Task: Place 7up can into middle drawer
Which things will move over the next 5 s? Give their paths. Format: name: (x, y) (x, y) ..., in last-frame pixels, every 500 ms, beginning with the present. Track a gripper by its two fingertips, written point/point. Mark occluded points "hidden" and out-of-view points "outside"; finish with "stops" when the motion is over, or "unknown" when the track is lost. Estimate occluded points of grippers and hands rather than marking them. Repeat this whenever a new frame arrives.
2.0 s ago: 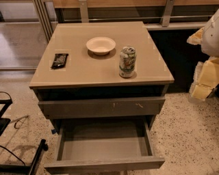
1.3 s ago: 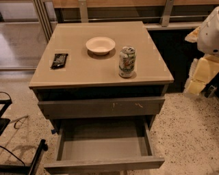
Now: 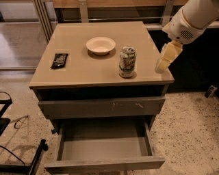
robot gripper with yellow fingers: (159, 72)/(163, 30) (153, 71)/(158, 31) (146, 70)/(153, 33) (140, 69)/(148, 34) (132, 70)/(142, 36) (127, 73)/(136, 40) (122, 75)/(132, 43) (122, 74)/(130, 45) (121, 72)/(127, 49) (120, 69)/(125, 52) (120, 70)/(124, 55)

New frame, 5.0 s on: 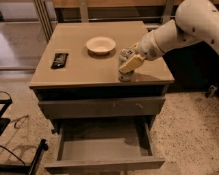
7up can: (127, 65) (130, 67) (131, 71) (130, 96) (128, 120) (127, 123) (125, 130) (122, 136) (121, 139) (121, 140) (120, 141)
robot gripper with yellow fingers: (120, 70)/(124, 55) (123, 73)/(127, 56) (123, 79)/(128, 60) (122, 104)/(125, 86) (121, 129)/(123, 111) (120, 131)/(123, 114) (119, 139)/(121, 123) (117, 145)/(118, 130) (116, 147)/(117, 133) (116, 148)/(117, 134) (114, 149)/(116, 135)

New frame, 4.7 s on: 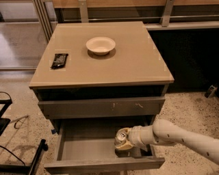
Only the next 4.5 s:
7up can: (121, 140) (119, 141) (118, 142) (115, 143) (114, 143) (114, 140) (113, 138) stops
robot gripper with yellow fingers: (116, 148)/(117, 134) (114, 149)/(115, 135) (112, 150)/(113, 136) (109, 150)/(111, 137) (108, 150)/(110, 137) (109, 148)/(110, 135) (108, 146)/(109, 133) stops

